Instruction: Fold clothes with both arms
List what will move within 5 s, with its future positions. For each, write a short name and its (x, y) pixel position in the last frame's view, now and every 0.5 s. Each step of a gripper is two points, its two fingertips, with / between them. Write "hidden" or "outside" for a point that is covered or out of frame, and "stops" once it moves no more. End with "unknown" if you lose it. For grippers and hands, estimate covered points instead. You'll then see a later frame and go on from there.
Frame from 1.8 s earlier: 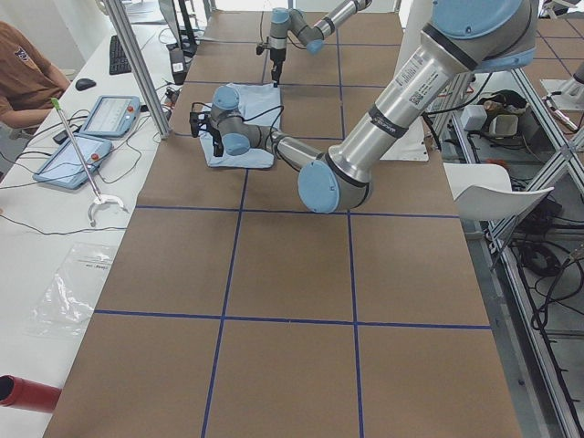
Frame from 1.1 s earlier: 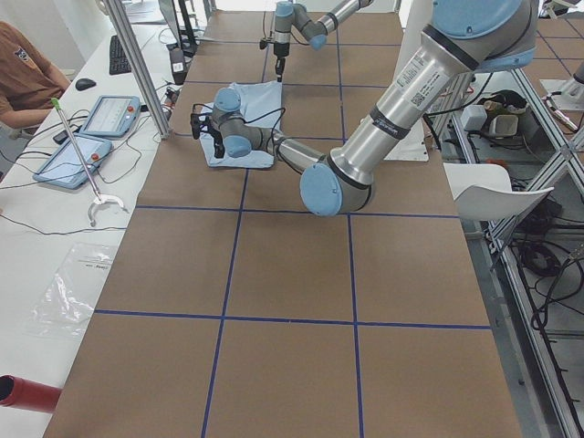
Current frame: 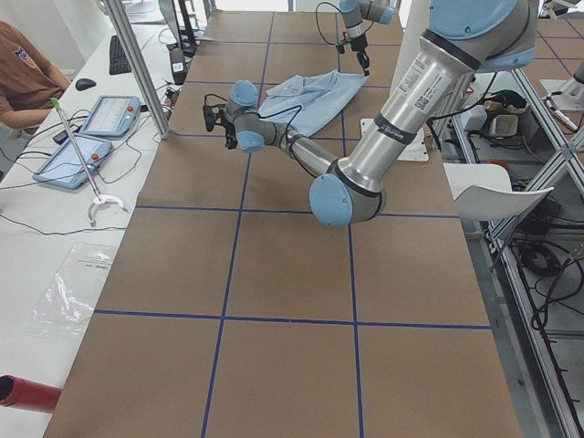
light blue shirt: (307, 102) (312, 103) (317, 103) (323, 104) (323, 104) (323, 104) (323, 103) (322, 103) (314, 108) (301, 114) (284, 121)
robot's left gripper: (227, 146)/(223, 125) (238, 145)/(235, 124) (270, 141)/(265, 122) (290, 142)/(284, 125) (298, 144)/(292, 130) (304, 144)/(299, 132) (303, 139)/(301, 134) (294, 133)/(294, 133) (273, 130)/(273, 129) (241, 133)/(241, 133) (211, 143)/(211, 143)
robot's right gripper: (365, 76)/(365, 76) (378, 78)/(376, 76) (342, 70)/(340, 67) (322, 58)/(321, 56) (320, 57)/(319, 55) (319, 57)/(319, 55) (318, 55)/(317, 53) (314, 51)/(314, 50) (312, 49)/(312, 47) stops

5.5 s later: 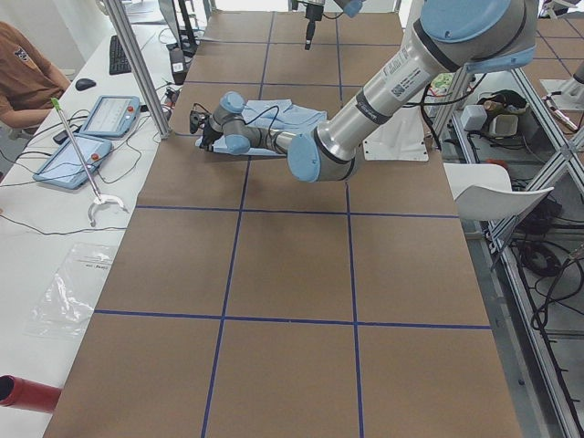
robot's left gripper: (201, 147)/(201, 146) (199, 146)/(200, 132) (207, 155)/(209, 135) (226, 163)/(228, 143) (233, 163)/(235, 144) (237, 164)/(239, 145) (242, 166)/(243, 146) (246, 165)/(247, 145) (249, 158)/(250, 139) stops
robot's right gripper: (305, 53)/(306, 51) (299, 58)/(300, 56) (294, 75)/(293, 69) (301, 102)/(297, 90) (312, 118)/(305, 105) (317, 123)/(309, 110) (316, 122)/(308, 109) (312, 119)/(304, 105) (310, 97)/(302, 83) (302, 89)/(294, 76) (290, 109)/(282, 95)

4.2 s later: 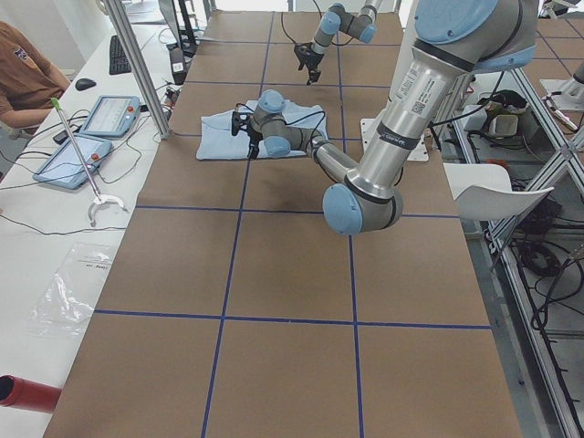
robot's right gripper: (309, 87)/(301, 73) (297, 96)/(289, 83) (288, 114)/(280, 100) (285, 123)/(277, 109) (285, 130)/(277, 115) stops

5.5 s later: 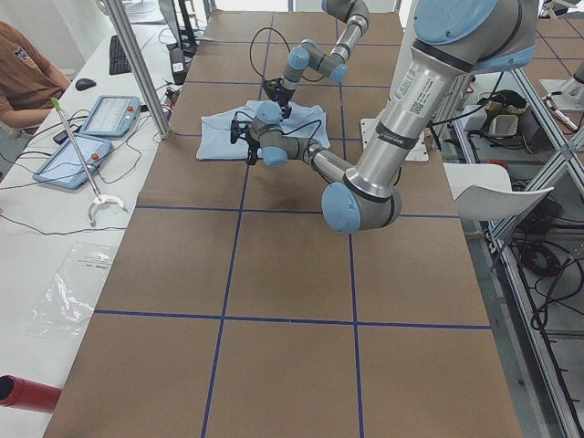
robot's left gripper: (249, 162)/(250, 143) (248, 160)/(249, 141) (249, 159)/(250, 140) (249, 159)/(250, 140) (249, 160)/(250, 141) (249, 161)/(250, 141) (249, 160)/(250, 141) (249, 159)/(250, 140) (249, 157)/(250, 137) (248, 151)/(250, 132) (248, 149)/(250, 130)
robot's right gripper: (281, 122)/(273, 108) (277, 115)/(270, 101) (272, 90)/(265, 77) (269, 96)/(261, 83) (259, 111)/(251, 97) (263, 123)/(255, 109) (264, 125)/(257, 111) (262, 122)/(255, 108) (253, 110)/(247, 96) (248, 93)/(242, 81) (246, 94)/(242, 82)

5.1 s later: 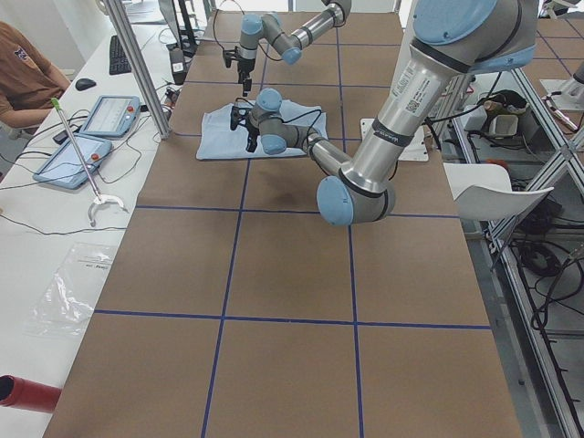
robot's left gripper: (248, 149)/(250, 130) (268, 147)/(268, 127) (319, 149)/(313, 131) (331, 156)/(325, 140) (327, 155)/(322, 142) (325, 154)/(320, 143) (324, 153)/(320, 143) (321, 148)/(321, 147) (322, 144)/(322, 143) stops
robot's right gripper: (246, 97)/(242, 85) (266, 97)/(264, 88) (286, 90)/(287, 83) (289, 90)/(291, 83) (289, 91)/(291, 83) (289, 91)/(292, 83) (290, 92)/(292, 84) (290, 93)/(292, 85) (298, 102)/(301, 94) (312, 115)/(319, 107) (316, 119)/(326, 110)

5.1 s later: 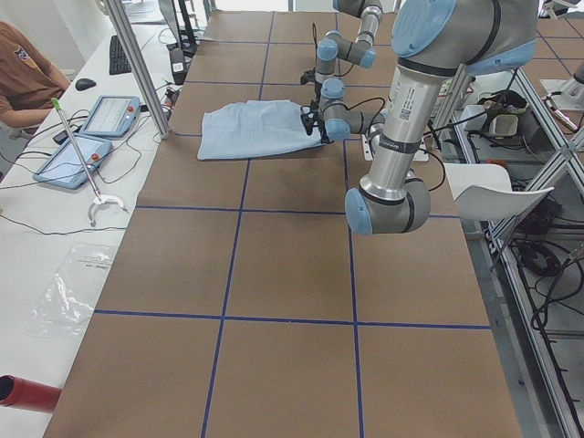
light blue shirt: (263, 130) (263, 130) (263, 129) (263, 129) (264, 129) (275, 129) (295, 130) (296, 131) (293, 132) (289, 134) (286, 135)
robot's left gripper: (323, 142)/(323, 142) (323, 143)/(323, 142) (323, 142)/(323, 142) (323, 142)/(322, 142) (321, 142)/(321, 142) (329, 136)/(329, 136) (349, 129)/(349, 129) (358, 122)/(358, 122) (332, 122)/(332, 122) (303, 125)/(303, 125) (284, 133)/(284, 132)
robot's right gripper: (317, 120)/(327, 110) (319, 121)/(329, 112) (321, 122)/(328, 115) (324, 120)/(325, 119) (323, 117)/(324, 116) (330, 112)/(331, 112) (355, 102)/(355, 102) (353, 97)/(353, 97) (324, 92)/(325, 92) (300, 95)/(301, 95) (282, 97)/(283, 97)

